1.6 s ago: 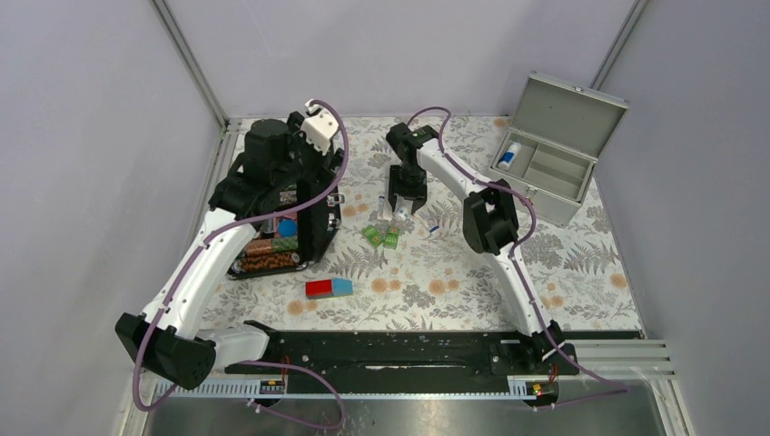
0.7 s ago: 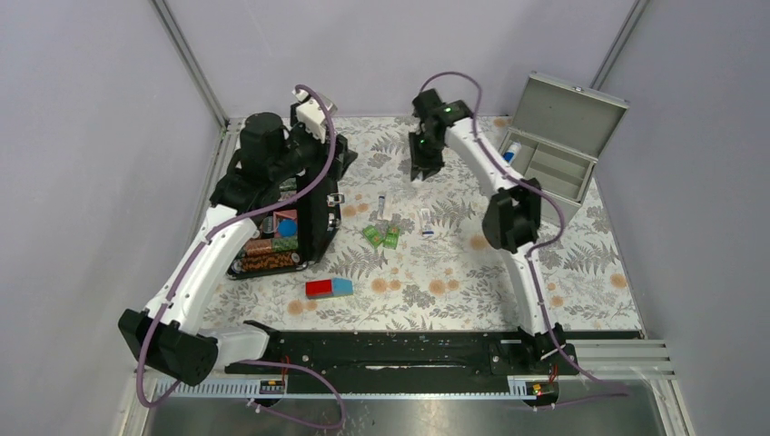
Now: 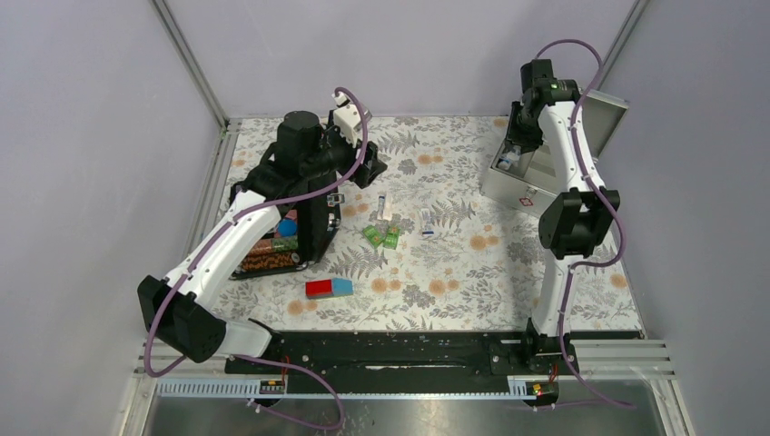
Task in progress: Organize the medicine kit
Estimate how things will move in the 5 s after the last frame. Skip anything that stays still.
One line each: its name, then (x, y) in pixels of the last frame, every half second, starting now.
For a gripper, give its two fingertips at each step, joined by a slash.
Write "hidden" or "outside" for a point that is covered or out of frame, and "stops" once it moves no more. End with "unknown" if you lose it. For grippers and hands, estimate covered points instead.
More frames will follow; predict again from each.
white tube with blue band: (426, 223) (426, 223) (426, 223) (426, 223) (426, 223) (427, 223) (430, 224) (432, 211) (505, 169) hidden hidden
robot's left gripper: (364, 144)/(386, 164) (364, 143)/(386, 164) (363, 142)/(385, 164) (363, 142)/(385, 164) (358, 142)/(381, 164) (349, 142)/(373, 164) (344, 141)/(369, 161) stops
robot's right gripper: (509, 150)/(519, 152) (517, 162)/(530, 163) (514, 162)/(535, 165) (493, 155)/(514, 158) (435, 197)/(450, 196) (423, 220)/(438, 216) (425, 226)/(435, 223) (427, 217)/(430, 216) (499, 151)/(499, 151) (578, 141)/(579, 140) (567, 155)/(567, 154)

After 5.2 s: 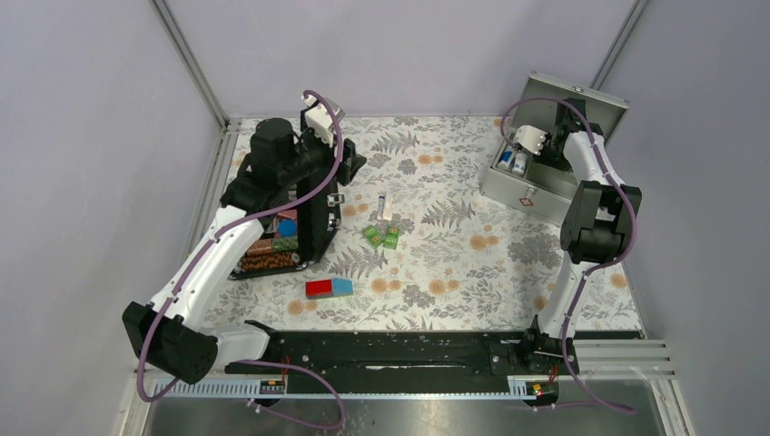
flat whitish packet: (384, 210) (384, 210) (384, 210) (387, 209) (385, 211) (388, 205) (401, 183) hidden hidden (561, 160) (560, 162)
robot's left gripper: (340, 139)/(366, 157) (341, 139)/(366, 158) (340, 139)/(366, 157) (330, 142)/(356, 159) (328, 136)/(355, 156) (329, 135)/(357, 156) (333, 124)/(361, 144) (340, 125)/(367, 144) stops
robot's right gripper: (564, 167)/(567, 158) (557, 151)/(568, 133) (409, 153)/(436, 143) (378, 201)/(400, 199) (377, 208)/(394, 209) (388, 210)/(392, 210) (408, 174)/(412, 173) (529, 165)/(534, 161) (575, 138)/(579, 133) (568, 149)/(573, 138) (543, 152)/(553, 135)

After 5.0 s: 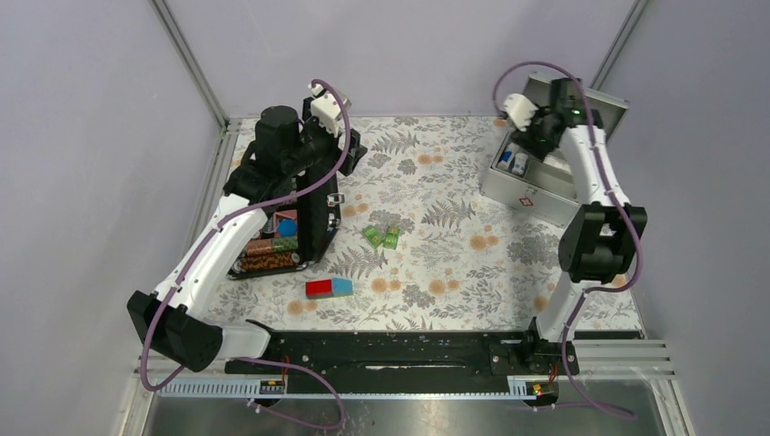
small green box: (391, 237) (391, 237) (391, 237) (392, 237) (397, 236) (407, 219) (487, 191) hidden hidden hidden hidden
robot's left gripper: (339, 127)/(366, 147) (338, 127)/(364, 146) (332, 131)/(359, 151) (325, 137)/(353, 158) (323, 141)/(351, 162) (318, 135)/(347, 153) (331, 125)/(358, 143) (338, 122)/(364, 139) stops
robot's right gripper: (532, 152)/(543, 135) (416, 194)/(442, 191) (391, 236)/(415, 234) (385, 236)/(404, 235) (389, 239)/(406, 237) (398, 231)/(409, 229) (487, 176)/(498, 174) (540, 165)/(548, 157) (546, 171)/(550, 161) (544, 182)/(549, 169) (528, 164)/(542, 136)

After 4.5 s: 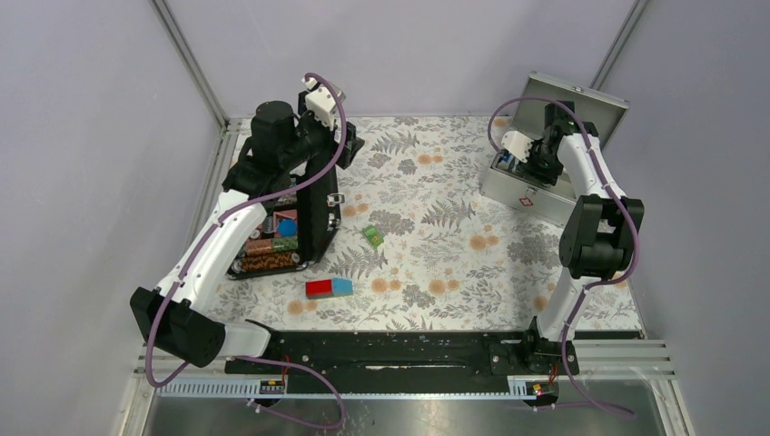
small green box: (373, 236) (373, 236) (373, 236) (373, 236) (374, 236) (376, 237) (381, 233) (421, 216) (495, 196) (518, 191) (541, 187)
robot's left gripper: (336, 121)/(363, 140) (336, 121)/(363, 140) (324, 118)/(353, 137) (312, 113)/(344, 131) (323, 124)/(353, 142) (319, 129)/(350, 148) (313, 131)/(344, 148) (314, 121)/(345, 134) (346, 100)/(373, 112) stops
robot's right gripper: (544, 182)/(549, 168) (521, 161)/(535, 132) (404, 187)/(420, 180) (372, 222)/(388, 214) (366, 240)/(383, 230) (368, 247)/(385, 237) (374, 241)/(383, 236) (395, 219)/(404, 214) (506, 204)/(516, 198) (566, 184)/(577, 178) (567, 177)/(573, 168)

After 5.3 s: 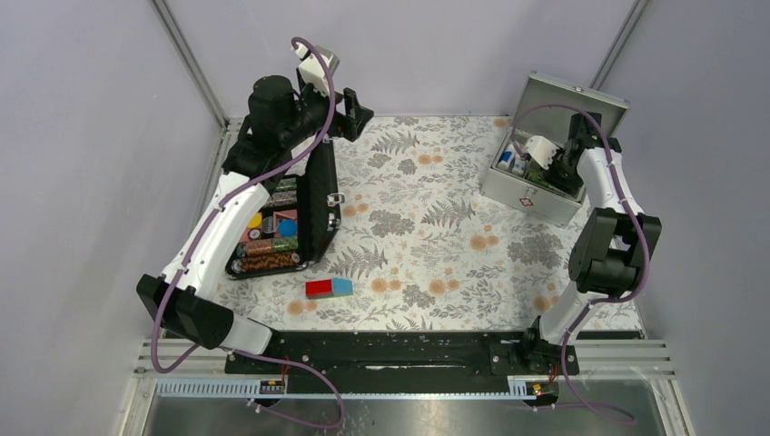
silver metal medicine case: (553, 151) (553, 151) (553, 151) (553, 151) (553, 151) (546, 160) (538, 176) (538, 176) (507, 174) (464, 171) (437, 170)
robot's left gripper: (343, 96)/(371, 110) (344, 97)/(372, 111) (344, 104)/(371, 118) (342, 109)/(370, 123) (342, 115)/(369, 132) (346, 114)/(373, 130) (361, 118)/(385, 133) (382, 124)/(405, 136) (408, 138)/(432, 144) (402, 158)/(426, 162) (404, 162)/(427, 173)
robot's right gripper: (567, 191)/(574, 178) (567, 145)/(587, 122) (549, 91)/(582, 83) (553, 70)/(582, 75) (561, 73)/(588, 82) (548, 86)/(569, 94) (530, 141)/(549, 153) (574, 146)/(605, 158) (569, 146)/(593, 155) (501, 143)/(520, 146) (460, 137)/(479, 139)

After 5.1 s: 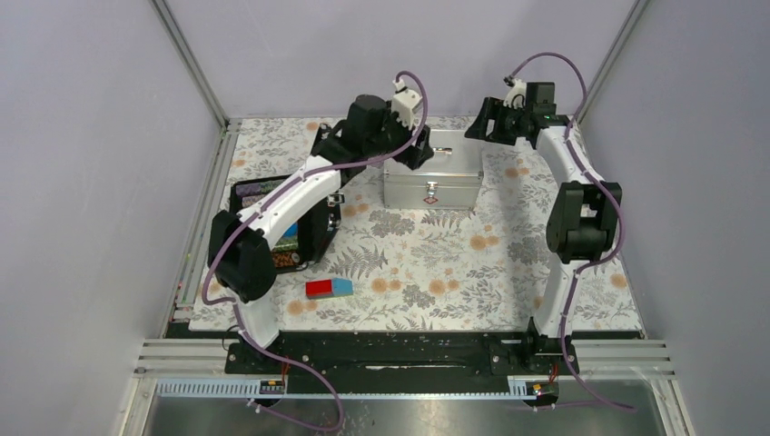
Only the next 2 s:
silver metal medicine case: (433, 170) (433, 170) (432, 168) (434, 174) (433, 186)
robot's left gripper: (412, 138)/(432, 153) (416, 131)/(434, 151) (408, 109)/(432, 115) (413, 133)/(431, 136) (403, 163)/(417, 166)
robot's right gripper: (467, 134)/(486, 138) (468, 181)/(485, 190) (426, 201)/(439, 208) (429, 192)/(442, 198) (456, 190)/(469, 198)

